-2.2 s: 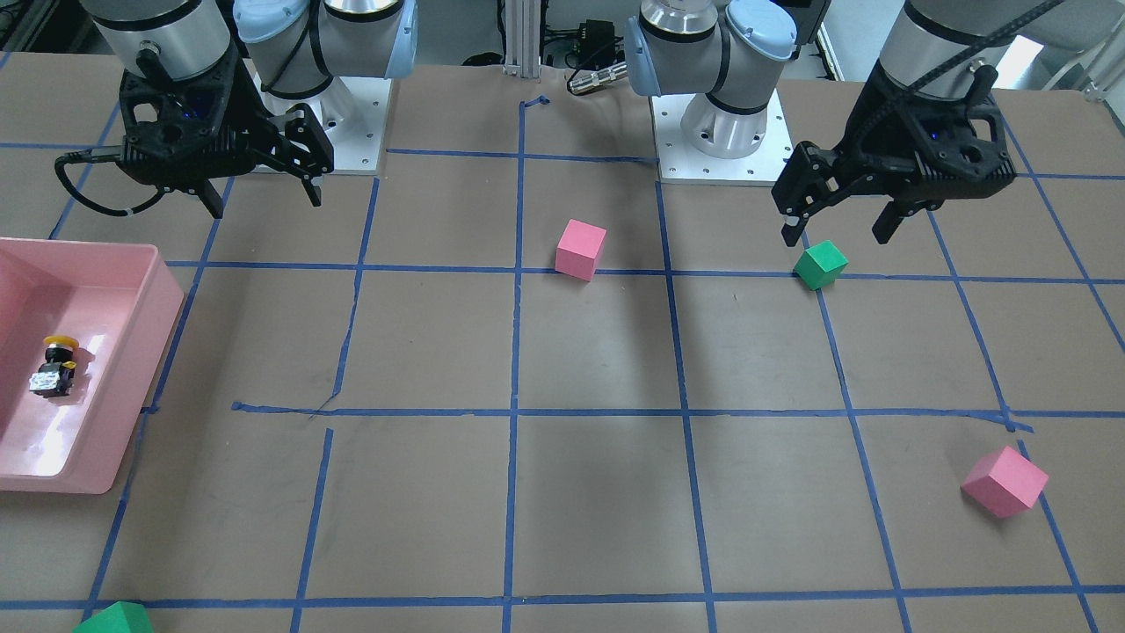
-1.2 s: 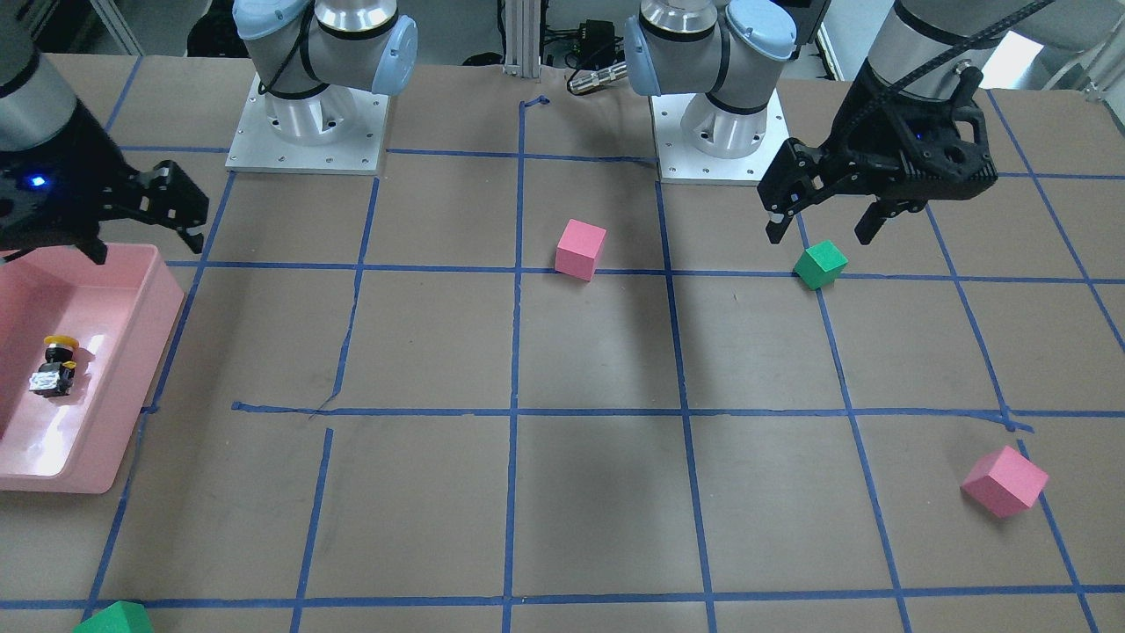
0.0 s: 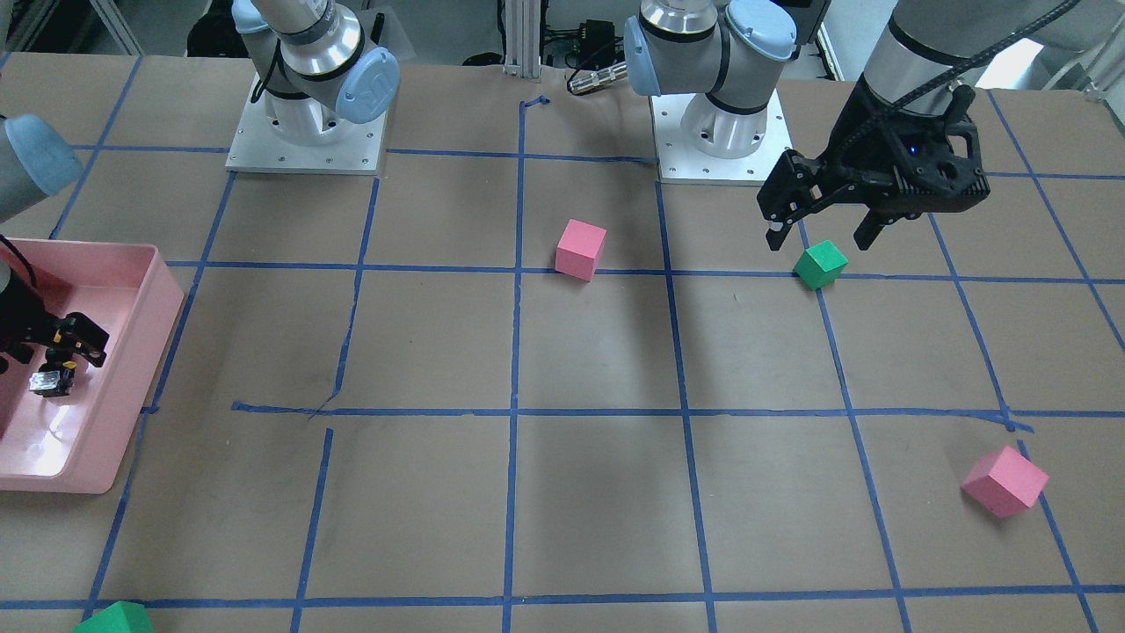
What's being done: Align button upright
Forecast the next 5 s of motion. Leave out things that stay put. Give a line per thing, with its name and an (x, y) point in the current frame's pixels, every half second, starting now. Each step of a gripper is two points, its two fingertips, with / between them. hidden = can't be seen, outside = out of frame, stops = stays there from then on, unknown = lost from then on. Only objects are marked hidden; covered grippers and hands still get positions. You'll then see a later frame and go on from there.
yellow-capped black push button: (54, 368) (54, 368) (68, 366) (89, 365) (110, 363) (206, 366) (356, 371) (506, 377) (533, 379) stops
robot's right gripper: (97, 361)/(29, 358) (101, 364)/(35, 360) (88, 360)/(62, 358) (39, 342)/(14, 342) (67, 340)/(37, 342) (315, 347)/(287, 351) (513, 343)/(490, 350) (537, 362)/(517, 369) (542, 365)/(516, 374) (536, 348)/(470, 367) (382, 242)/(295, 260)

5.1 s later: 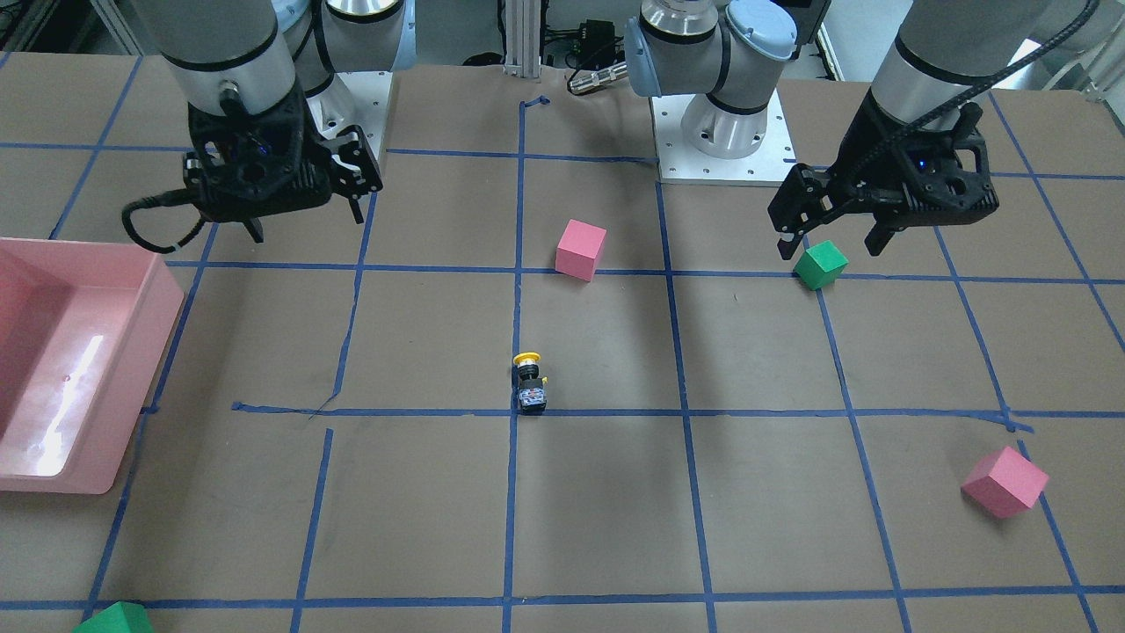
robot's left gripper: (864, 254)/(786, 256) (865, 254)/(788, 257) (836, 265)/(760, 266) (697, 308)/(621, 302) (624, 322)/(553, 312) (600, 327)/(533, 324) (571, 328)/(505, 334) (554, 354)/(492, 360) (544, 370)/(483, 376) (535, 374)/(484, 378) (526, 373)/(500, 376)
robot's right gripper: (358, 219)/(268, 236) (321, 195)/(228, 209) (312, 191)/(218, 205) (309, 187)/(215, 200) (308, 189)/(213, 202) (304, 200)/(207, 207) (302, 209)/(209, 209) stops

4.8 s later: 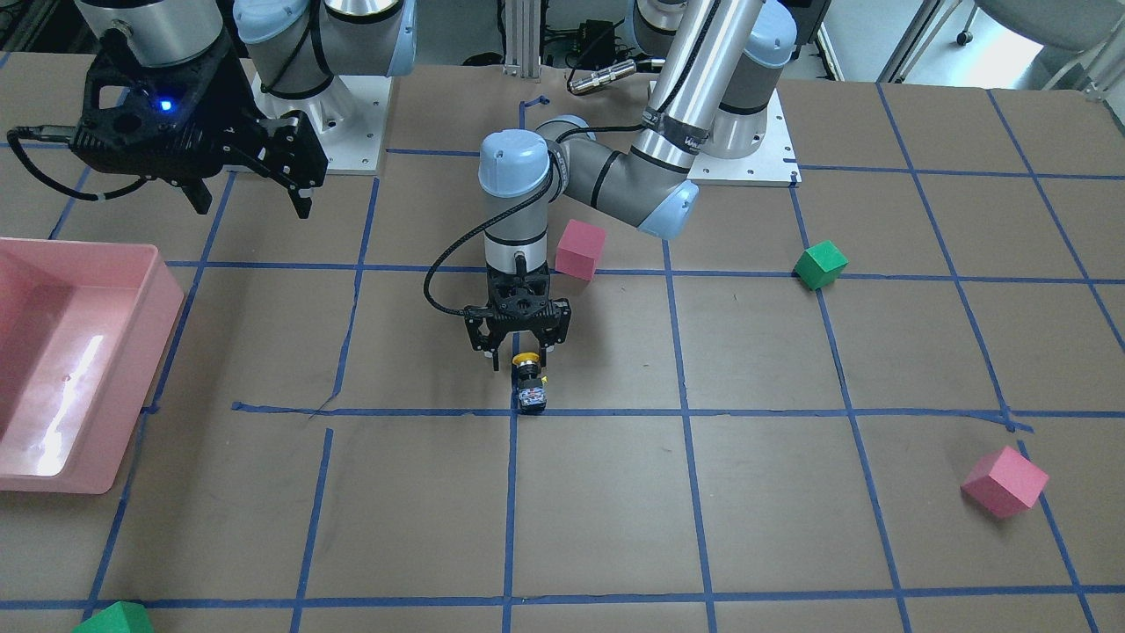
yellow-capped black push button: (529, 383) (536, 380) (543, 376) (534, 363) (519, 349) stops
robot's left gripper: (528, 374)/(495, 377) (529, 374)/(502, 377) (532, 361)/(505, 369) (515, 346)/(497, 363) (489, 329)/(476, 348) (495, 329)/(483, 349) (502, 327)/(491, 347) (509, 320)/(492, 353) (539, 331)/(514, 378) (650, 321)/(604, 359) (811, 265)/(735, 276)

